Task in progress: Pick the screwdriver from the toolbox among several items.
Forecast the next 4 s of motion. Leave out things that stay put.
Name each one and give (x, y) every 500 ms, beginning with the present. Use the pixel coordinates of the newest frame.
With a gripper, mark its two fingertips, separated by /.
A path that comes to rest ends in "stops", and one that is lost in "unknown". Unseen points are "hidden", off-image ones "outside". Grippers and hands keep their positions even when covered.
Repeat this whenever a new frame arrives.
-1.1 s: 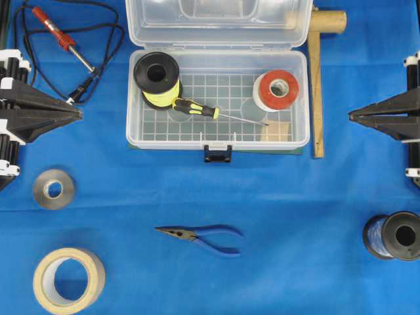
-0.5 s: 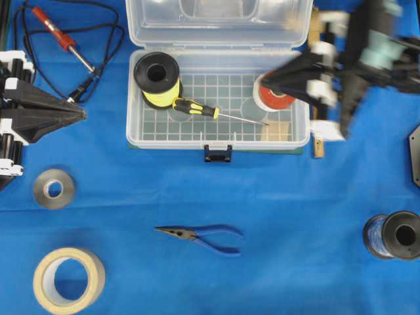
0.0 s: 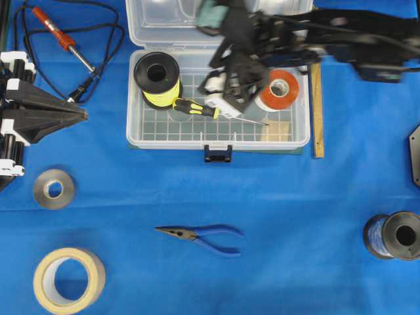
black and yellow screwdriver: (219, 114) (222, 108) (224, 102) (231, 96) (230, 155) (216, 201) (211, 207) stops
robot's left gripper: (82, 114)/(81, 119) (82, 114)/(81, 118) (82, 114)/(82, 118) (81, 113)/(80, 117) (73, 108)/(73, 112) (72, 107)/(72, 112) (68, 106)/(68, 111) stops
robot's right gripper: (198, 92)/(216, 64) (194, 116)/(212, 91) (200, 113)/(207, 101) (209, 95)/(218, 81) (206, 169)/(212, 151) (187, 210)/(192, 194) (190, 215)/(196, 198) (192, 211)/(200, 168) (292, 181)/(294, 135)

